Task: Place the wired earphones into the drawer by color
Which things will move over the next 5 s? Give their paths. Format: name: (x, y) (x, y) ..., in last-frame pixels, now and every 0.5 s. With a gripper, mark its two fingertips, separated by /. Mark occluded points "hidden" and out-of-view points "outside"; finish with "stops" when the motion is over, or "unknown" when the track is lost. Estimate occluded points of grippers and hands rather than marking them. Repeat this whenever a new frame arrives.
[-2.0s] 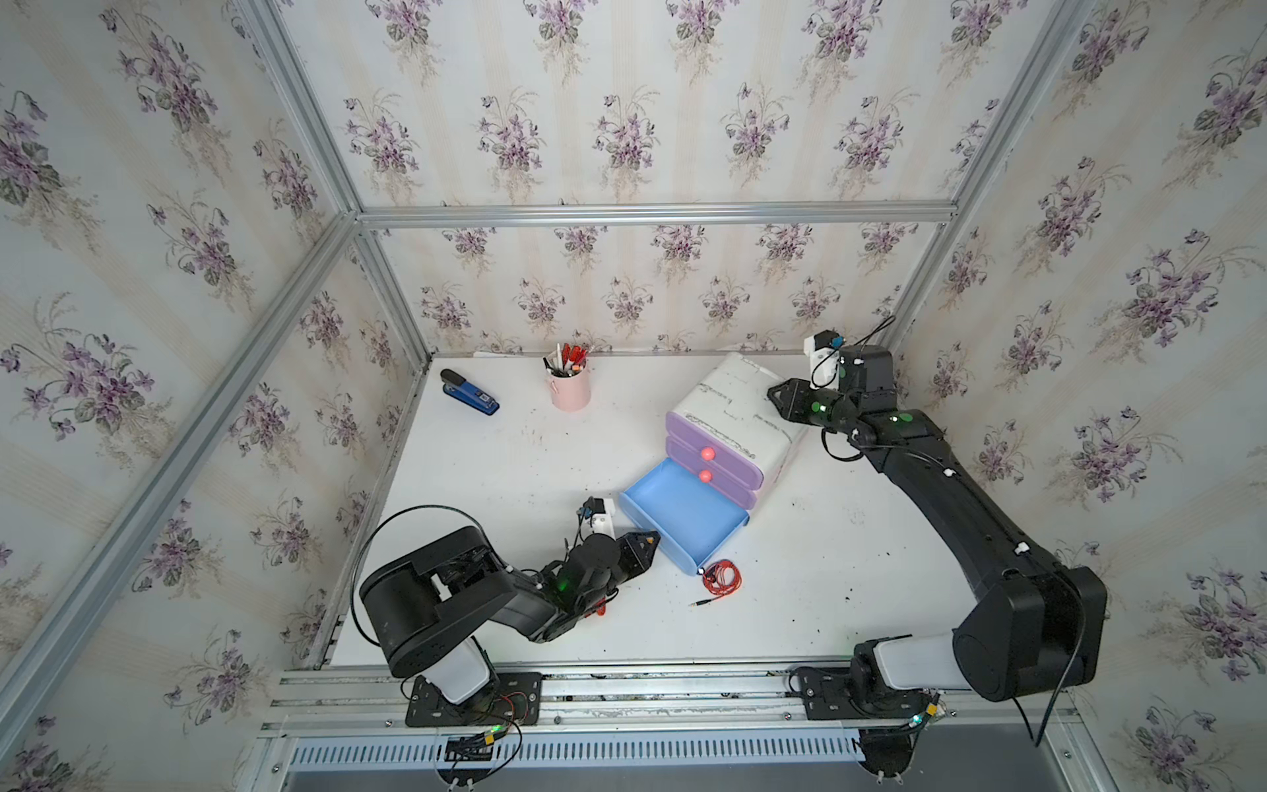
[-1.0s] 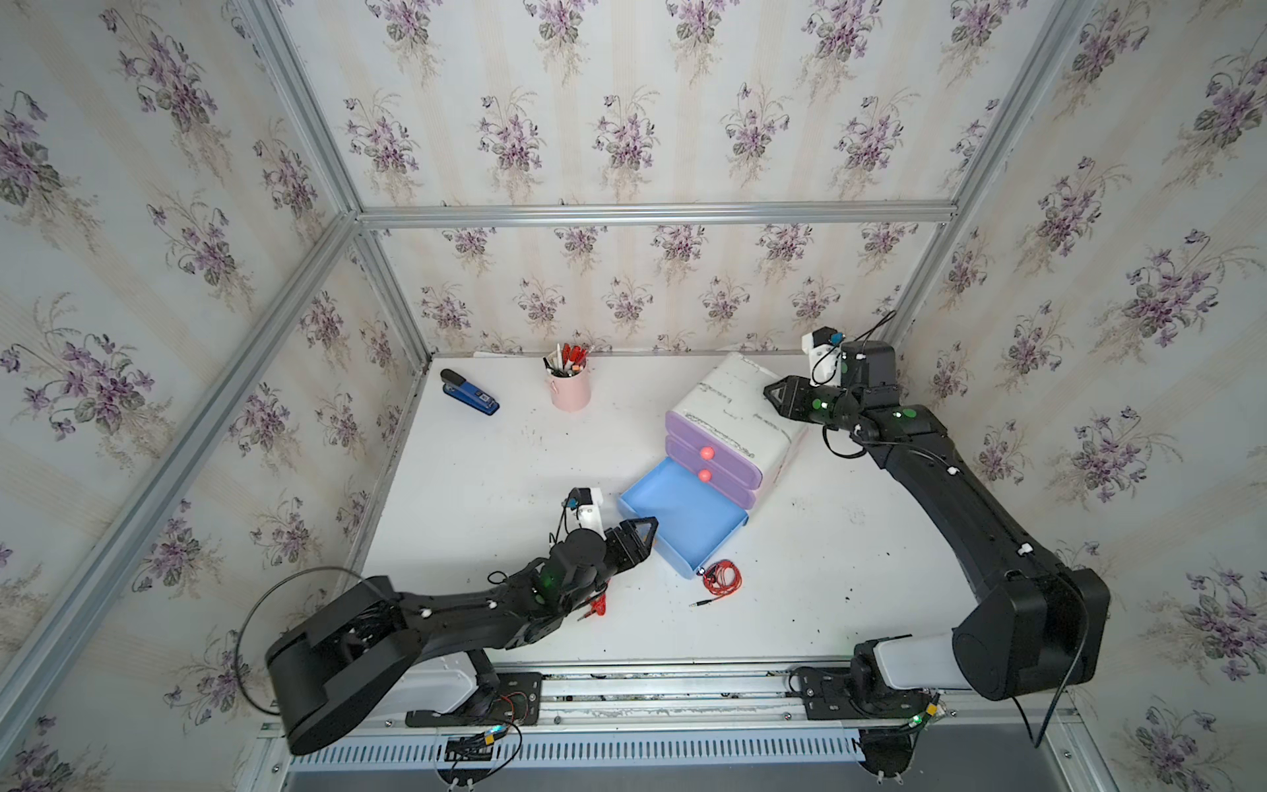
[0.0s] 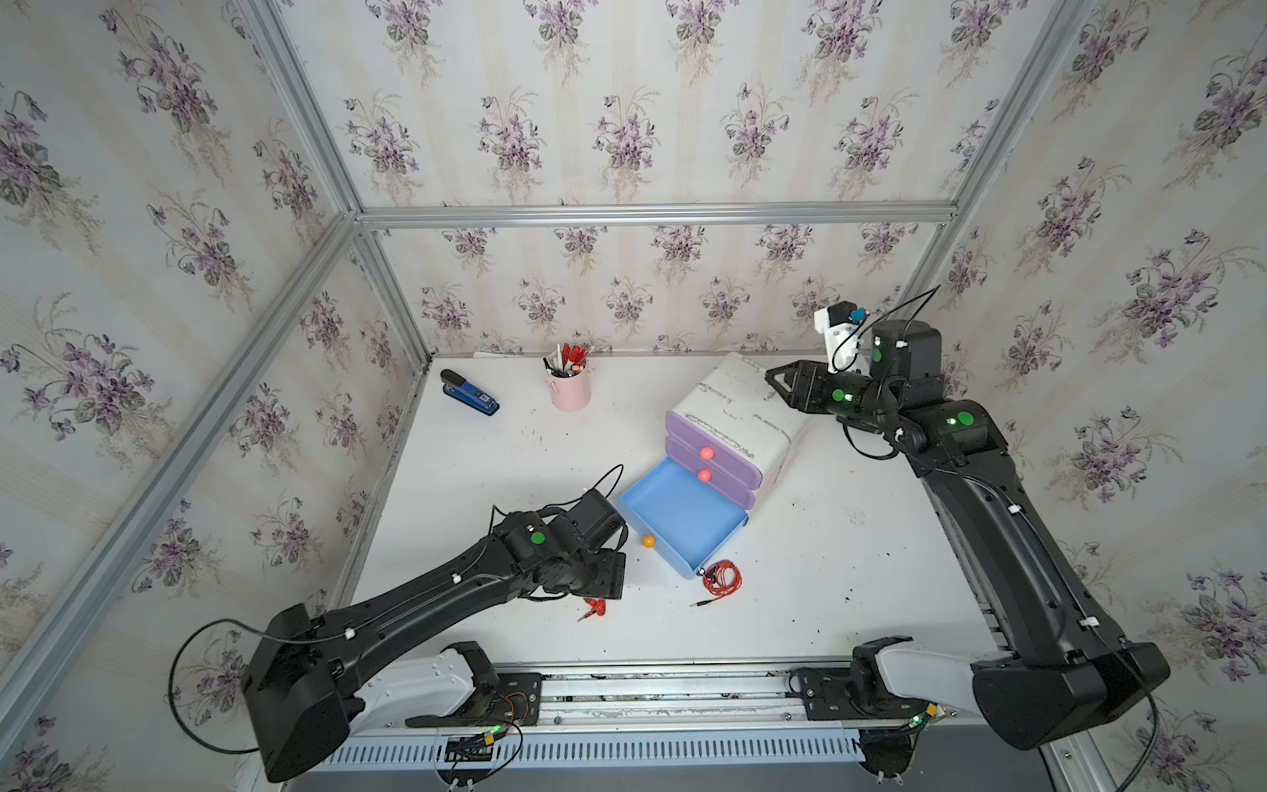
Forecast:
red wired earphones: (596, 592) (596, 592) (596, 592) (596, 590) (612, 568) (655, 507) (661, 503) (685, 493) stops
robot's left gripper: (579, 578)/(621, 581) (595, 581)/(626, 588) (594, 585)/(619, 592) (603, 583)/(610, 585) (617, 553)/(621, 554) (657, 487)/(662, 488) (665, 484)/(670, 485) (661, 493)/(682, 493) (655, 491)/(677, 490) (638, 500)/(661, 500) (617, 517)/(643, 517)
robot's right gripper: (768, 374)/(785, 376) (763, 407)/(780, 409) (764, 427)/(781, 429) (780, 478)/(796, 481) (799, 518)/(817, 523) (788, 564)/(806, 570) (745, 585)/(765, 585) (731, 595)/(752, 593) (727, 590)/(747, 588) (730, 580)/(748, 579) (729, 576)/(745, 575)

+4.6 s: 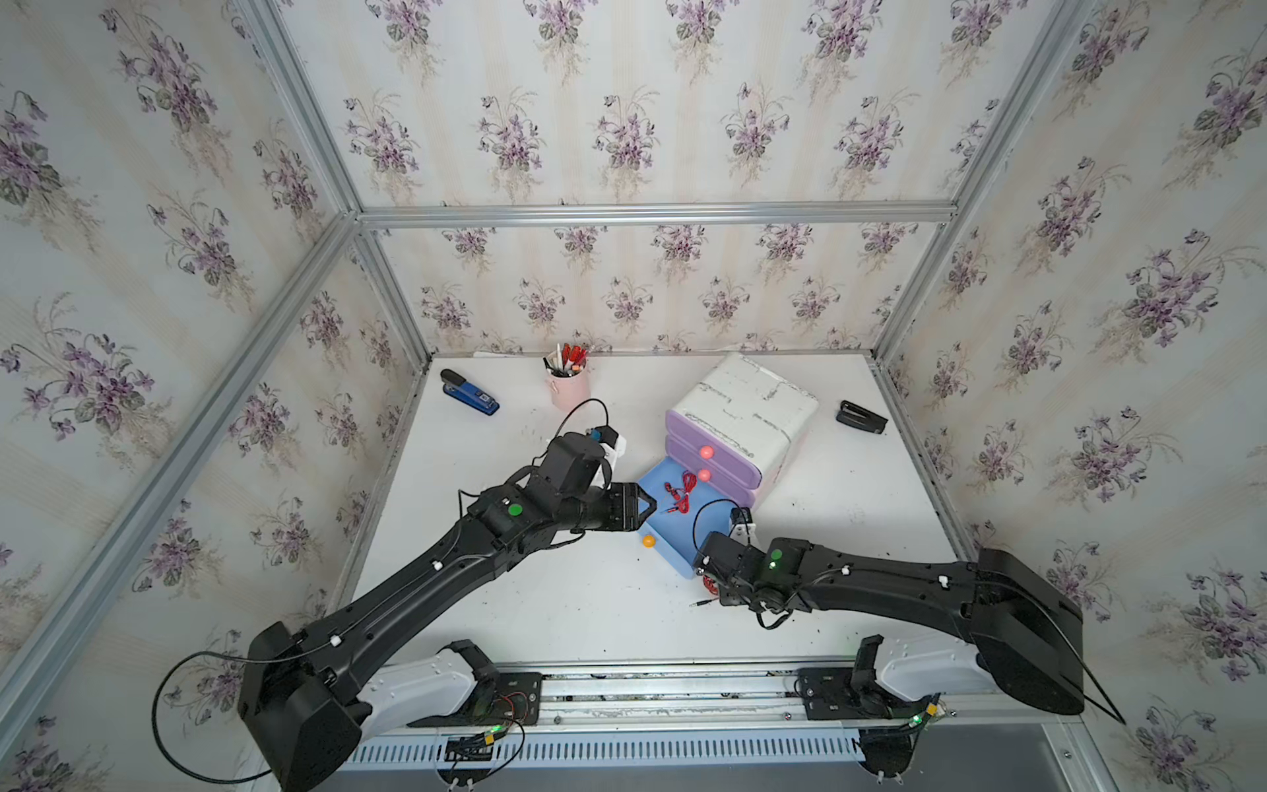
coiled red wired earphones: (721, 580) (721, 583) (722, 587) (723, 593) (706, 551) (692, 517) (688, 513) (685, 516) (685, 519) hidden hidden
robot's left gripper: (632, 505)/(656, 505) (616, 518)/(642, 518) (608, 525)/(634, 524) (589, 536)/(616, 534) (574, 561)/(602, 557) (579, 569)/(606, 564) (589, 575)/(616, 571) stops
robot's right gripper: (731, 578)/(749, 577) (730, 576)/(746, 575) (735, 574)/(736, 574) (744, 585)/(746, 584) (734, 551)/(735, 551) (704, 486)/(706, 486) (711, 502)/(712, 501) (702, 502)/(703, 502) (706, 499)/(707, 499) (705, 507)/(706, 507) (701, 519)/(702, 519)

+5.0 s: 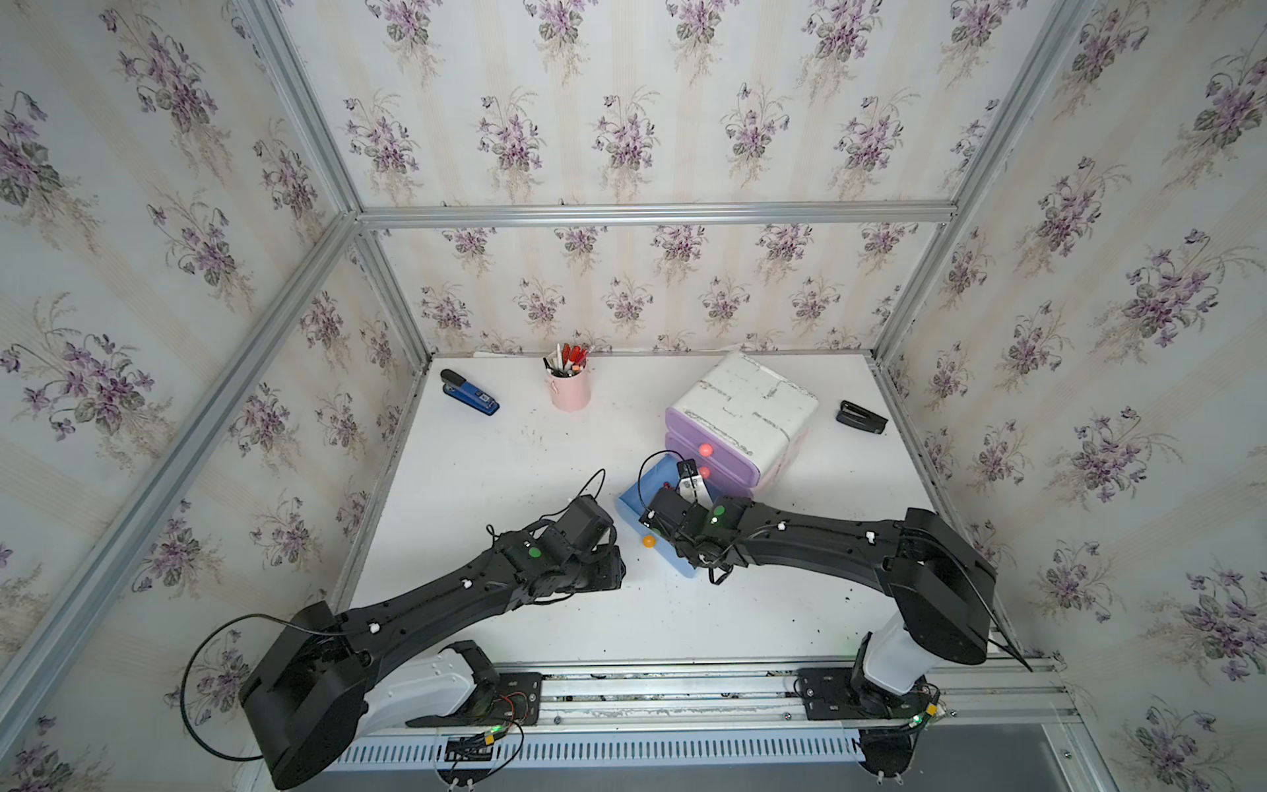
coiled red wired earphones: hidden hidden (687, 527) (690, 524) (705, 512) (721, 499) (721, 497) (721, 497) hidden hidden hidden
blue drawer with orange knob: (683, 515) (683, 515) (683, 515) (687, 512) (705, 498) (723, 479) (723, 479) (723, 479) (727, 474) stops
robot's left gripper: (597, 574)/(624, 572) (598, 576)/(625, 574) (616, 581)/(640, 576) (635, 561)/(656, 557) (671, 533)/(690, 530) (704, 515)/(725, 512) (704, 514)/(724, 509) (690, 532)/(699, 530) (699, 512)/(699, 512) (710, 505)/(710, 505) (670, 500)/(676, 499)
robot's right gripper: (701, 519)/(702, 519) (693, 519)/(709, 515) (757, 383)/(779, 389) (801, 337)/(816, 345) (779, 364)/(793, 370) (774, 367)/(791, 372) (775, 368)/(792, 372) (777, 368)/(793, 372) (776, 370)/(793, 374) (777, 368)/(793, 371) (833, 297)/(858, 300)

